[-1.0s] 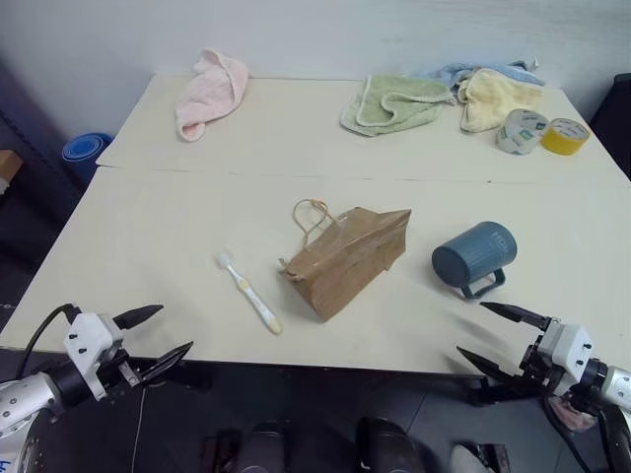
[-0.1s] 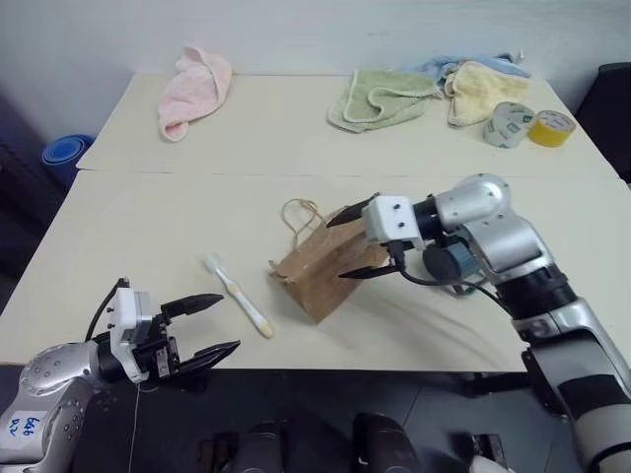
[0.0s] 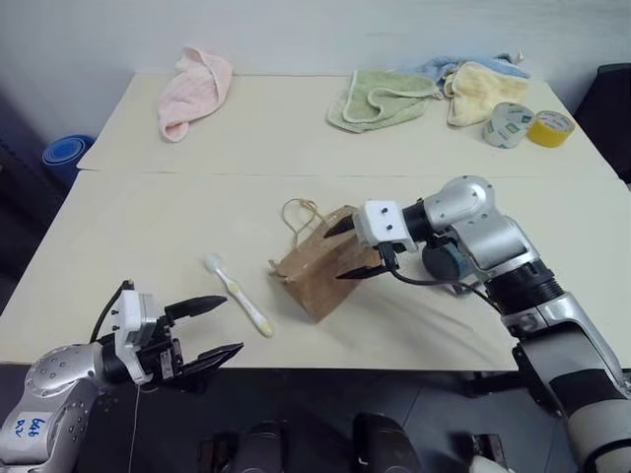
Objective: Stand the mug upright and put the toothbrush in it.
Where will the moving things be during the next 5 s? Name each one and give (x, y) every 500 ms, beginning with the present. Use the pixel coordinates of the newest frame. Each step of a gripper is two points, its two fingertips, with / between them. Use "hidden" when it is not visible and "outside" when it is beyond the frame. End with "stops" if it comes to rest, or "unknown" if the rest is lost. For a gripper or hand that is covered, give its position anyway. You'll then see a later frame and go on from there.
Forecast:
brown paper bag: (334, 260) (325, 254) (554, 180) (574, 229) (576, 231) (582, 235) (568, 232) stops
blue mug: (464, 253) (460, 251) (464, 251) (462, 246) (465, 247) (471, 250) (457, 246) (411, 247) (345, 243) (346, 249) (348, 253)
left gripper: (228, 299)/(244, 344) (232, 278)/(250, 321) (258, 269)/(274, 313) (264, 272)/(279, 317) (262, 279)/(273, 322) (262, 280)/(275, 323) (258, 279)/(273, 322) (252, 278)/(269, 320) (236, 271)/(258, 311) (201, 278)/(229, 315) (128, 311)/(164, 330)
right gripper: (323, 236)/(335, 278) (337, 237)/(333, 245) (554, 162)/(552, 166) (572, 203)/(570, 206) (533, 251)/(530, 255) (475, 280)/(474, 286) (465, 265)/(464, 273) (432, 249)/(431, 262) (366, 225)/(366, 233) (381, 235)/(372, 263) (430, 251)/(417, 297)

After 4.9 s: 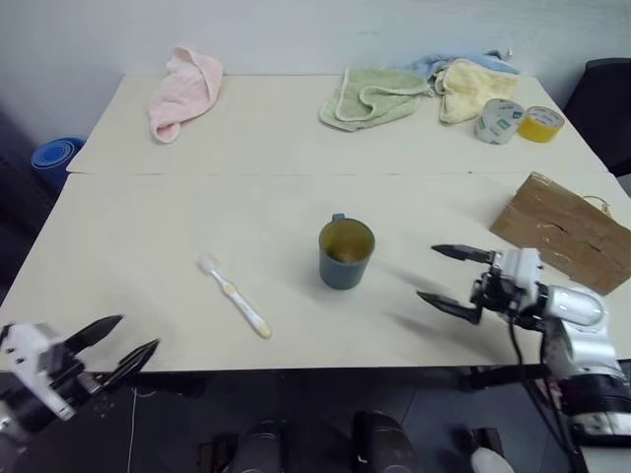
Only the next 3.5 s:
brown paper bag: (565, 232) (575, 239) (580, 243) (583, 244) (583, 244) (581, 242) (577, 239) (575, 237)
blue mug: (346, 252) (356, 254) (361, 256) (363, 256) (364, 256) (362, 255) (358, 254) (356, 253)
white and yellow toothbrush: (237, 298) (246, 295) (250, 294) (253, 295) (246, 219) (319, 166) (378, 208) (382, 244)
left gripper: (123, 316)/(160, 340) (149, 292)/(183, 289) (228, 278)/(240, 282) (261, 279)/(263, 292) (253, 212)/(256, 222) (322, 167)/(327, 174) (357, 166)/(369, 187) (297, 200)/(312, 229)
right gripper: (431, 247)/(416, 292) (428, 266)/(419, 318) (431, 270)/(422, 323) (435, 266)/(423, 319) (454, 267)/(438, 318) (485, 268)/(458, 315) (495, 255)/(461, 301) (477, 256)/(453, 309)

